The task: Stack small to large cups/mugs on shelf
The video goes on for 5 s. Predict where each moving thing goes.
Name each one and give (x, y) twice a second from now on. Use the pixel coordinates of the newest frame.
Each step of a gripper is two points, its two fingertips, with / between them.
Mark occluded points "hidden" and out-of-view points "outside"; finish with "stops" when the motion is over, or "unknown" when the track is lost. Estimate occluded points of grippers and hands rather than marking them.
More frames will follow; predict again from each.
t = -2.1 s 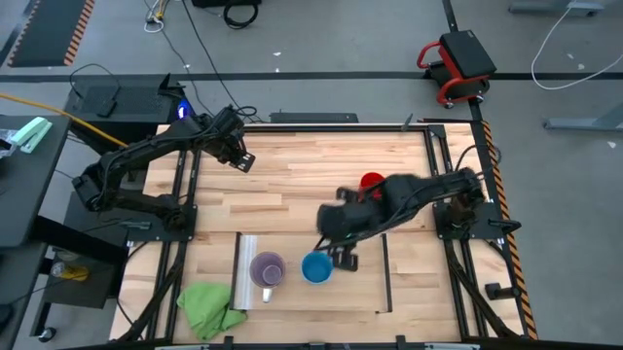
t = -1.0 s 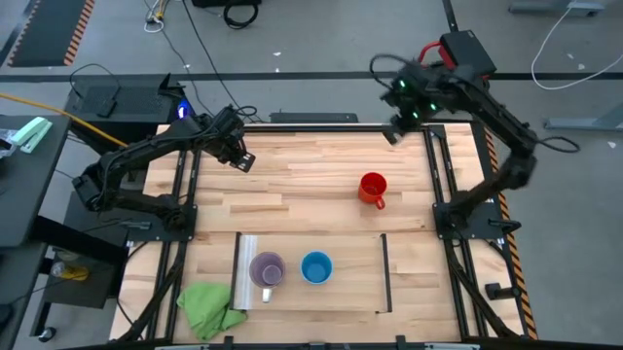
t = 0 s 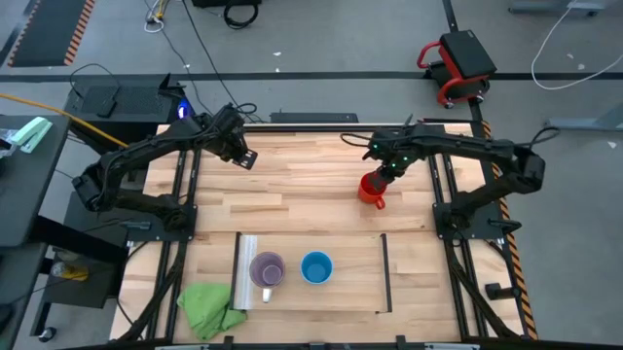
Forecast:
red mug: (372, 190) (372, 190) (372, 190) (371, 190) (372, 189) (372, 189) (374, 191) (373, 195) (365, 190) (359, 186) (353, 180)
robot's left gripper: (244, 157)/(247, 159) (243, 157)/(247, 159) (243, 157)/(247, 159) (243, 157)/(247, 159) (243, 157)/(247, 160) (243, 157)/(247, 159) (244, 158)/(247, 160) (244, 158)/(248, 160) (245, 158)/(249, 160) (245, 158)/(249, 160) (265, 164)/(269, 166)
robot's right gripper: (382, 180)/(385, 178) (380, 176)/(383, 173) (377, 177)/(380, 175) (378, 178)/(381, 175) (380, 183)/(383, 180) (375, 180)/(378, 178) (383, 183)/(384, 183) (382, 187)/(383, 186) (375, 184)/(375, 184) (371, 183)/(371, 183) (366, 175)/(367, 175)

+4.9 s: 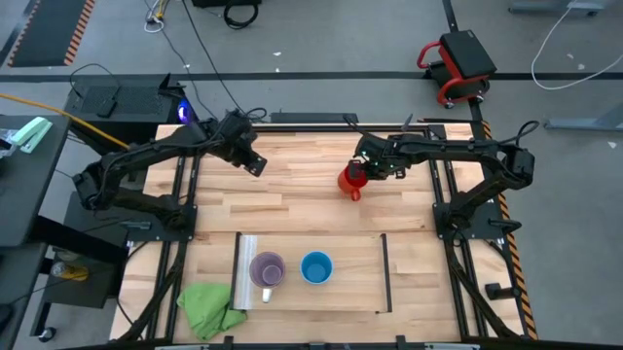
red mug: (352, 181) (354, 179) (355, 180) (360, 179) stops
robot's left gripper: (259, 163)/(262, 165) (275, 177)/(278, 179) (284, 176)/(287, 178) stops
robot's right gripper: (365, 177)/(366, 177) (366, 175)/(367, 175) (367, 176)/(368, 176) (372, 174)/(373, 174) (376, 174)/(377, 174) (375, 175)/(377, 174) (373, 173)/(376, 173) (378, 166)/(381, 166) (375, 183)/(377, 183) (378, 194)/(380, 194) (377, 189)/(379, 189)

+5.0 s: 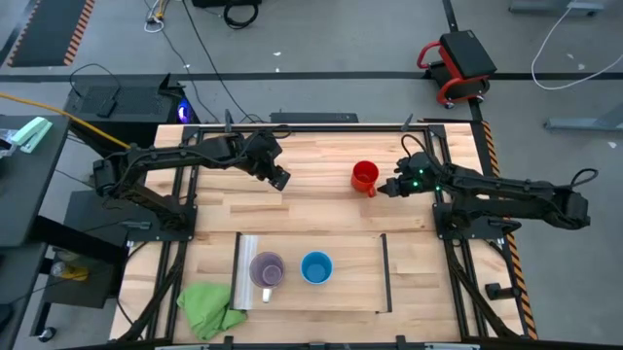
red mug: (365, 178) (365, 178) (366, 176) (366, 175) (367, 174) (367, 174) (366, 172) (367, 168) stops
robot's left gripper: (284, 176)/(287, 178) (284, 176)/(287, 178) (284, 176)/(287, 178) (284, 176)/(287, 178) (285, 175)/(288, 178) (285, 175)/(288, 178) (285, 174)/(288, 177) (285, 174)/(288, 177) (291, 170)/(294, 172) (294, 145)/(297, 147) (299, 151)/(301, 153)
robot's right gripper: (377, 189)/(379, 189) (373, 190)/(376, 190) (369, 190)/(371, 190) (366, 188)/(368, 188) (364, 187)/(368, 187) (362, 186)/(365, 187) (361, 183)/(362, 184) (360, 187)/(362, 187) (359, 178)/(361, 178) (387, 160)/(388, 160) (387, 167)/(387, 167)

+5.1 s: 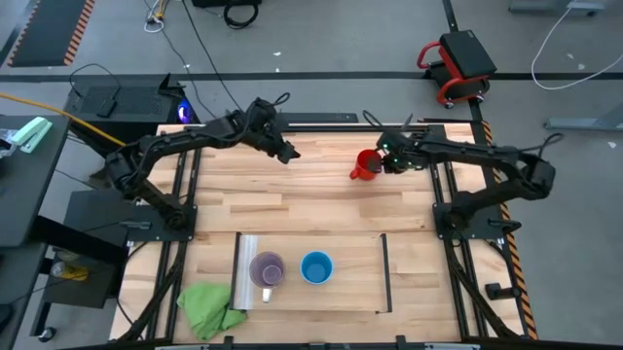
red mug: (367, 165) (357, 161) (346, 160) stops
robot's left gripper: (298, 153)/(300, 155) (297, 154)/(299, 155) (298, 156)/(300, 158) (299, 157)/(301, 159) (294, 162)/(296, 164) stops
robot's right gripper: (384, 168)/(385, 168) (371, 161)/(371, 161) (361, 152)/(361, 152) (363, 147)/(364, 147) (355, 135)/(358, 134) (352, 116)/(354, 115) (360, 137)/(363, 136) (356, 152)/(362, 148) stops

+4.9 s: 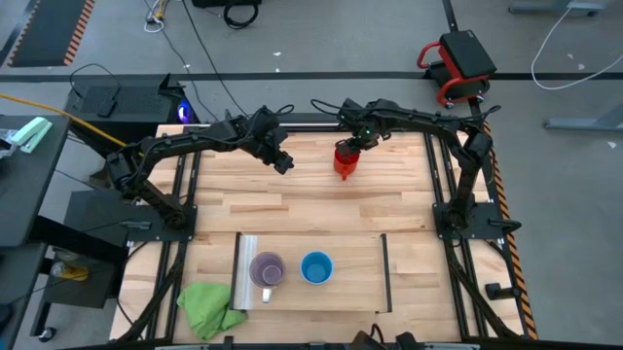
red mug: (346, 160) (346, 160) (345, 163) (355, 163) (364, 179) (369, 224) (365, 250) (360, 271) stops
robot's right gripper: (353, 152)/(360, 149) (354, 154)/(357, 152) (355, 153)/(356, 153) (363, 149)/(363, 149) (382, 163)/(382, 163) (384, 215)/(384, 215) (378, 252)/(378, 252) (378, 261)/(378, 261) stops

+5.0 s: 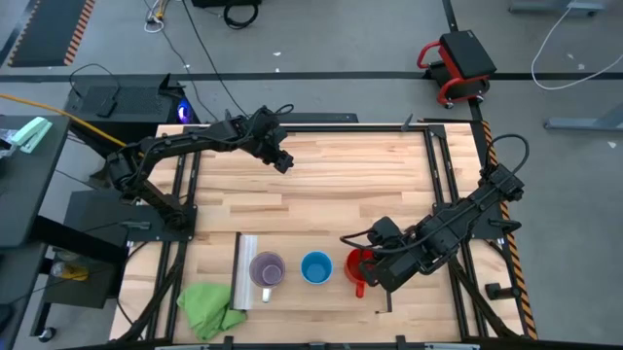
robot's left gripper: (291, 163)/(293, 165) (291, 163)/(293, 165) (291, 163)/(293, 165) (291, 163)/(293, 165) (290, 163)/(293, 165) (290, 163)/(293, 165) (290, 163)/(293, 165) (290, 163)/(293, 165) (290, 163)/(294, 164) (292, 164)/(295, 166) (299, 144)/(298, 147)
robot's right gripper: (375, 261)/(379, 258) (373, 258)/(377, 255) (379, 260)/(382, 257) (387, 279)/(389, 278) (377, 286)/(377, 285) (373, 293)/(374, 293) (371, 294)/(371, 293) (373, 295)/(373, 295) (383, 273)/(383, 272) (389, 233)/(390, 233) (404, 214)/(404, 213)

